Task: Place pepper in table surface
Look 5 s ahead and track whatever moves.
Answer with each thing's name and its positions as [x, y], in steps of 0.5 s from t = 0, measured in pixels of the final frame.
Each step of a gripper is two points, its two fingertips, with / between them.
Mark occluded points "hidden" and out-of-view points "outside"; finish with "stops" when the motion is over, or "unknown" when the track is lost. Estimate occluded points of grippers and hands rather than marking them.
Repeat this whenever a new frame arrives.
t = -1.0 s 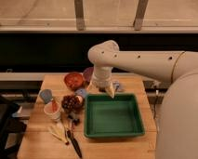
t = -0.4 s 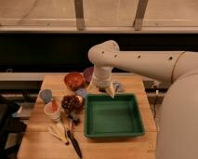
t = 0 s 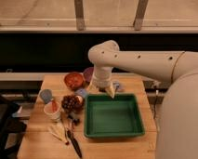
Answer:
robot's right gripper: [91, 92]/[114, 96] [91, 92]/[114, 96] [91, 92]/[114, 96] [86, 93]/[109, 94] [61, 95]/[85, 91] [33, 101]/[58, 91] [33, 102]/[58, 92] [37, 104]/[60, 94] [42, 104]/[64, 95] [41, 104]/[63, 96] [44, 105]/[58, 99]

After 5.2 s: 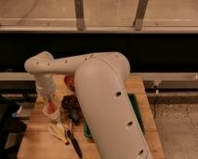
red chili pepper: [51, 107] [49, 107] [48, 97] [53, 84] [58, 83] [57, 86] [55, 89] [54, 89] [54, 89] [56, 91] [59, 94]
robot's right gripper: [47, 104]/[57, 100] [52, 100]/[54, 99] [51, 91]/[53, 90] [55, 77]/[57, 77] [61, 76]/[63, 76] [64, 83]/[65, 83] [58, 83]/[60, 83] [57, 83]/[60, 82] [52, 84]/[65, 81] [48, 84]/[69, 80] [48, 84]/[69, 80]

